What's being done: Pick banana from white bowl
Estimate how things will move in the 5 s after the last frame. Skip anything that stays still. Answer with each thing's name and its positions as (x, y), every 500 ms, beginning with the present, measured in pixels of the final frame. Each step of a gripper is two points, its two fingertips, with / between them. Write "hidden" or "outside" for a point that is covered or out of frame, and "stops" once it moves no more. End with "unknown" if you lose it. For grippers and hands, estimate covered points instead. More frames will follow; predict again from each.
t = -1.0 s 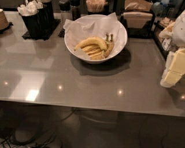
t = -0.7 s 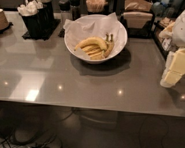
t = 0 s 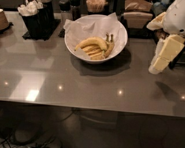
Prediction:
robot gripper: (153, 72)/(148, 27) (142, 63)/(138, 23) (137, 59)/(133, 21) (125, 51)/(125, 18) (114, 45)/(116, 16) (104, 46)/(104, 18) (96, 47)/(95, 19) (95, 49)/(94, 23) (95, 50)/(94, 27) (93, 52)/(92, 31) (92, 53)/(92, 36)

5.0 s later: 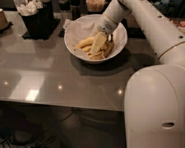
curved yellow banana: (91, 43) (92, 43) (92, 43) (96, 40) (100, 37) (102, 38) (104, 39) (107, 40) (110, 41) (123, 45) (122, 44)
white paper-lined bowl: (96, 39) (96, 39) (96, 39) (96, 39) (97, 39) (97, 40) (98, 41) (99, 42) (99, 42) (103, 44) (103, 45)
bunch of small spotted bananas: (99, 50) (99, 50) (100, 50) (100, 50) (99, 50) (99, 51) (99, 52) (99, 53) (99, 53) (104, 55) (105, 56)
robot gripper: (92, 53)/(92, 36) (91, 50)/(92, 37) (91, 47)/(92, 38) (95, 43)/(97, 33) (99, 40)/(102, 30) (101, 41)/(104, 31) (103, 42)/(106, 32) (107, 44)/(110, 33) (110, 45)/(114, 34) (122, 51)/(126, 39) (121, 49)/(125, 37)

